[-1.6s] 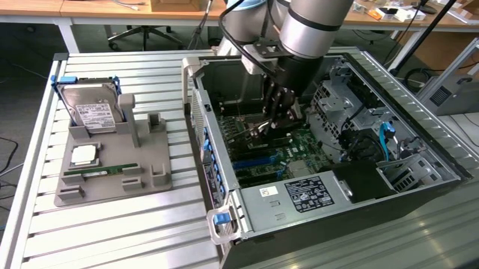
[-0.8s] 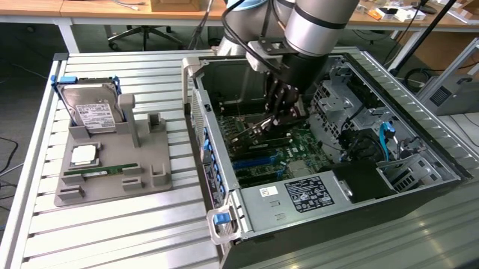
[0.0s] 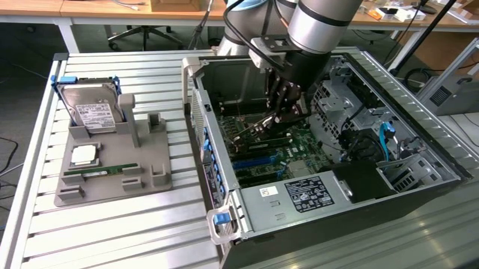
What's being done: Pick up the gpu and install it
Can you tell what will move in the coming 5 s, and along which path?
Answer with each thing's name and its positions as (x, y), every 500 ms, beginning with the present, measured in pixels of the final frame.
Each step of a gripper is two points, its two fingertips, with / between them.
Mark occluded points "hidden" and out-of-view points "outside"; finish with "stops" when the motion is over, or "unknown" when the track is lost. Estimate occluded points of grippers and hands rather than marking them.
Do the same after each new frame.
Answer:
gripper: (269, 117)/(273, 124) (270, 117)/(273, 123) (270, 117)/(273, 123) (271, 115)/(275, 121) (277, 111)/(280, 118) (284, 110)/(287, 117) (285, 110)/(289, 116) (277, 110)/(281, 117) (270, 110)/(274, 116) (277, 111)/(281, 118) (282, 110)/(285, 117)

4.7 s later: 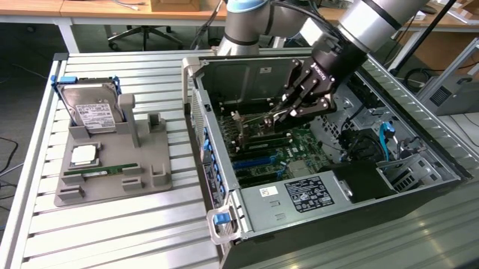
gripper: (279, 111)/(283, 118) (283, 110)/(286, 116) (283, 107)/(287, 113) (283, 105)/(287, 111) (283, 103)/(287, 110) (282, 106)/(285, 113) (281, 110)/(285, 117) (282, 114)/(285, 121) (280, 117)/(283, 123) (279, 118)/(283, 125) (278, 121)/(281, 128)

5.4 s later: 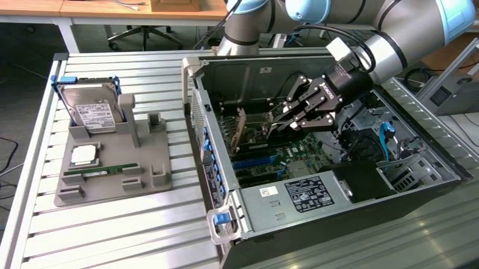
black graphics card with metal bracket: (270, 130) (271, 132) (270, 134) (269, 135) (266, 139) (263, 143) (261, 147) (260, 150) stops
gripper: (278, 121)/(281, 128) (279, 122)/(282, 129) (281, 124)/(284, 130) (278, 126)/(281, 133) (274, 130)/(276, 136) (269, 134)/(271, 140) (266, 137)/(268, 144) (262, 140)/(265, 147) (258, 143)/(261, 149) stops

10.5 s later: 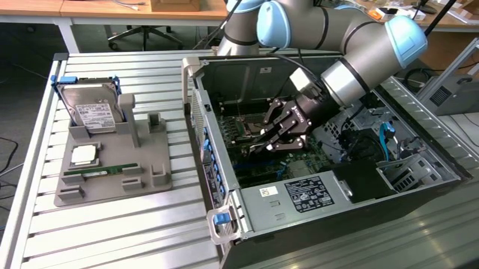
gripper: (257, 144)/(259, 150) (257, 144)/(259, 151) (257, 144)/(259, 151) (257, 144)/(259, 151) (257, 145)/(259, 151) (256, 145)/(259, 152) (256, 145)/(259, 152) (256, 143)/(260, 154) (256, 140)/(261, 154) (257, 135)/(263, 149) (260, 128)/(264, 136)

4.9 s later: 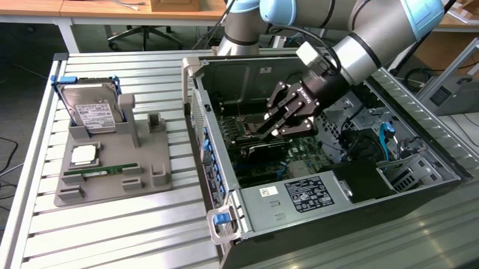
gripper: (260, 128)/(264, 138) (261, 130)/(263, 133) (262, 131)/(262, 131) (265, 132)/(265, 133) (269, 135)/(269, 135) (274, 136)/(274, 136) (278, 137)/(278, 137) (276, 137)/(276, 138) (273, 138)/(273, 138) (275, 132)/(276, 133) (276, 132)/(276, 133)

